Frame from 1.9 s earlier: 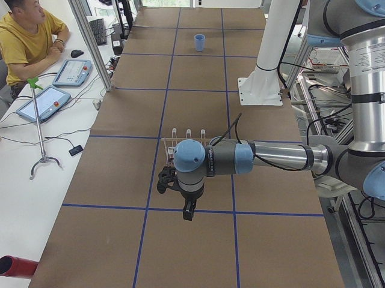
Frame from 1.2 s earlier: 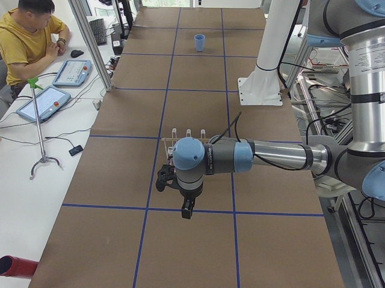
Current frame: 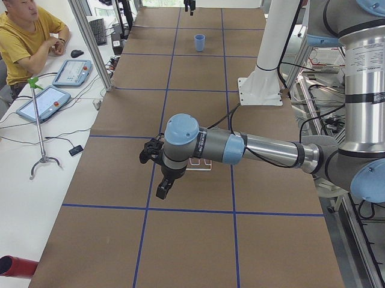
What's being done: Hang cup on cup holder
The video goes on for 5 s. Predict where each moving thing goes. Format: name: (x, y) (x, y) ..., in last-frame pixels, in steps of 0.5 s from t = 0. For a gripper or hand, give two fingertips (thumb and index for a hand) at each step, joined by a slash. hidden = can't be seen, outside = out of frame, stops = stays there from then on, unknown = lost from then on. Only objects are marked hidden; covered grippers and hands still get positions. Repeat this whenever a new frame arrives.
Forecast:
light blue cup: (200, 43) (200, 43) (200, 43) (198, 42) (196, 41) (191, 40) (183, 40) (186, 38) (195, 35) (205, 35) (208, 34)
left gripper: (160, 198)/(163, 191) (159, 197)/(162, 190) (159, 196)/(162, 189) (158, 195)/(161, 187) (158, 192)/(162, 186) (154, 175)/(158, 169) (148, 148)/(152, 142) (155, 110)/(160, 106) (170, 66)/(176, 65) (186, 54)/(193, 55) (192, 49)/(200, 50)
right gripper: (192, 16)/(186, 12) (195, 25)/(191, 22) (198, 33)/(195, 32) (198, 37)/(196, 36) (195, 35)/(194, 34) (191, 33)/(190, 32) (185, 32)/(183, 31) (188, 29)/(187, 28) (197, 26)/(195, 25) (207, 26)/(206, 25) (210, 27)/(208, 25)
hand on the left: (57, 38)/(63, 41) (57, 41)/(63, 45) (58, 44)/(64, 48) (59, 46)/(64, 50) stops
hand on the right: (54, 47)/(55, 53) (55, 47)/(57, 52) (57, 46)/(60, 52) (59, 47)/(63, 52) (62, 48)/(67, 53) (63, 48)/(68, 53) (63, 48)/(67, 52) (61, 47)/(66, 52) stops

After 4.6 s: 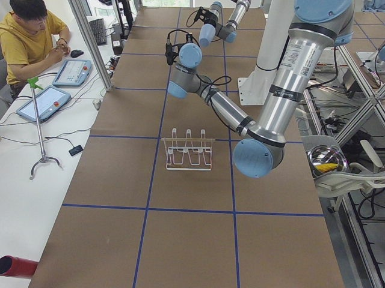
left gripper: (188, 53)/(195, 53) (193, 49)/(201, 49) (199, 45)/(208, 46) (203, 41)/(213, 42) (204, 38)/(214, 40) (205, 37)/(215, 39) (205, 38)/(215, 39) (204, 38)/(214, 40) (191, 44)/(200, 46) (177, 50)/(187, 52) (169, 60)/(178, 61)
right gripper: (209, 26)/(207, 25) (210, 27)/(208, 25) (211, 27)/(209, 26) (212, 28)/(210, 26) (213, 28)/(210, 27) (214, 29)/(210, 27) (215, 29)/(210, 26) (215, 29)/(208, 25) (200, 31)/(195, 28) (184, 32)/(182, 30) (179, 27)/(178, 24)
hand on the left: (58, 47)/(63, 51) (59, 48)/(64, 51) (60, 48)/(64, 52) (60, 48)/(64, 52) (60, 48)/(64, 51) (60, 47)/(65, 50) (60, 47)/(65, 50) (59, 46)/(64, 48) (47, 32)/(50, 31) (35, 19)/(35, 13) (29, 13)/(29, 5)

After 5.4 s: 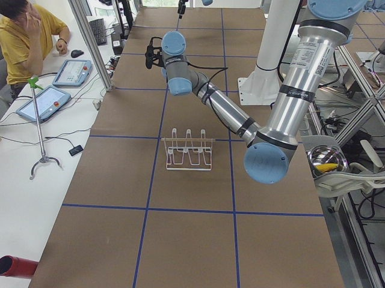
light blue cup: (168, 73) (172, 90) (176, 106) (175, 114) (173, 119) (172, 122) (172, 125) (172, 129) (172, 134) (171, 137) (172, 137)
left gripper: (165, 70)/(174, 70) (169, 88)/(176, 85) (172, 105)/(177, 100) (171, 113)/(175, 107) (169, 119)/(173, 112) (169, 122)/(172, 115) (168, 125)/(172, 118) (168, 129)/(172, 122) (168, 133)/(172, 126) (167, 138)/(170, 131) (161, 149)/(163, 142)
hand on the left: (28, 12)/(28, 5) (28, 13)/(29, 5) (28, 13)/(29, 5) (29, 15)/(30, 9) (31, 19)/(33, 14) (45, 25)/(49, 26) (56, 31)/(62, 36) (57, 36)/(63, 41) (58, 42)/(64, 47) (59, 47)/(65, 51) (59, 47)/(65, 51)

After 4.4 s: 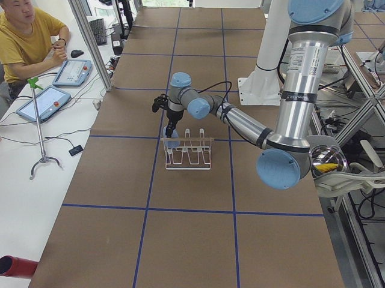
left gripper: (168, 137)/(171, 129) (162, 147)/(164, 140) (156, 158)/(156, 151) (151, 169)/(148, 163) (160, 196)/(160, 189) (168, 215)/(170, 208) (170, 216)/(172, 208) stops

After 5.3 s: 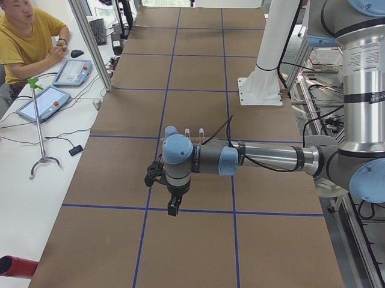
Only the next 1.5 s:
hand on the left: (58, 47)/(64, 50) (50, 52)/(55, 55) (42, 56)/(47, 60) (34, 61)/(39, 65)

